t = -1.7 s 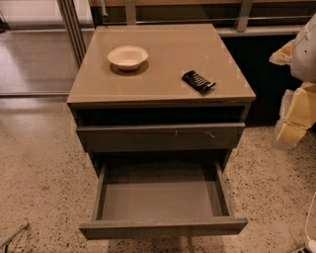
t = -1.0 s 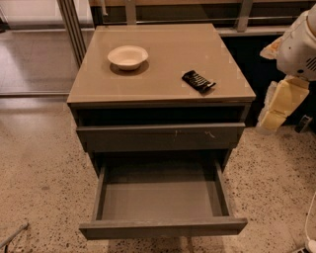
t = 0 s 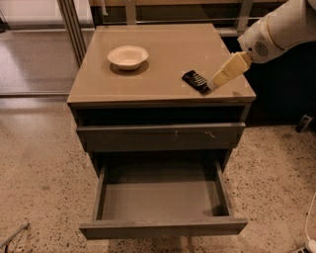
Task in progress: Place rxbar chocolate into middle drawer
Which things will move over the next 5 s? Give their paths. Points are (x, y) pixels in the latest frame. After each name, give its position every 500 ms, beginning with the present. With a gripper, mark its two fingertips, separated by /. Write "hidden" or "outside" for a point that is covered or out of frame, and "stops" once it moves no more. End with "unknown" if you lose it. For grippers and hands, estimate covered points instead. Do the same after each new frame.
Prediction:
robot gripper with yellow fingers: (210, 87)/(211, 80) (192, 82)/(195, 75) (182, 81)/(186, 75) (178, 83)/(182, 76) (180, 86)/(184, 77) (179, 84)/(184, 77) (178, 83)/(183, 76) (177, 82)/(182, 76) (176, 85)/(182, 77) (177, 89)/(184, 78) (180, 90)/(187, 78)

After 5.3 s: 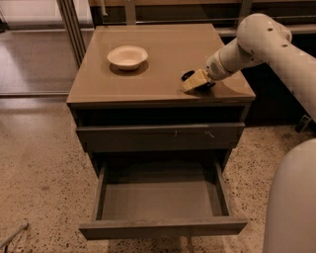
black rxbar chocolate bar: (198, 82) (199, 81) (202, 80) (201, 78) (199, 77) (198, 77) (198, 77) (195, 84) (194, 98) (194, 115) (195, 132)
robot gripper with yellow fingers: (182, 89)/(190, 77) (186, 86)/(192, 75) (193, 82)/(196, 74) (191, 81)/(194, 74) (190, 81)/(192, 73) (189, 81)/(190, 73) (189, 83)/(190, 72) (186, 90)/(186, 76) (185, 104)/(185, 89) (187, 121)/(185, 107) (188, 139)/(186, 125)

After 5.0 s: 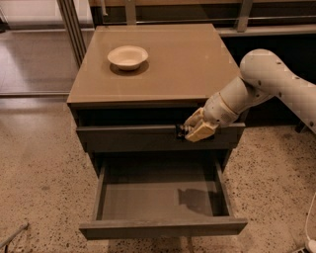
black rxbar chocolate bar: (195, 132) (195, 142) (194, 151) (193, 162) (192, 169) (193, 172) (193, 179) (190, 182) (188, 184) (186, 186) (184, 188)
robot gripper with yellow fingers: (188, 139)/(186, 125) (187, 148)/(185, 134) (187, 158)/(185, 144) (186, 170)/(184, 155) (185, 176)/(183, 162) (186, 180)/(184, 165) (188, 186)/(186, 171) (184, 189)/(182, 175) (182, 191)/(180, 177) (181, 193)/(179, 179) (179, 195)/(177, 181)

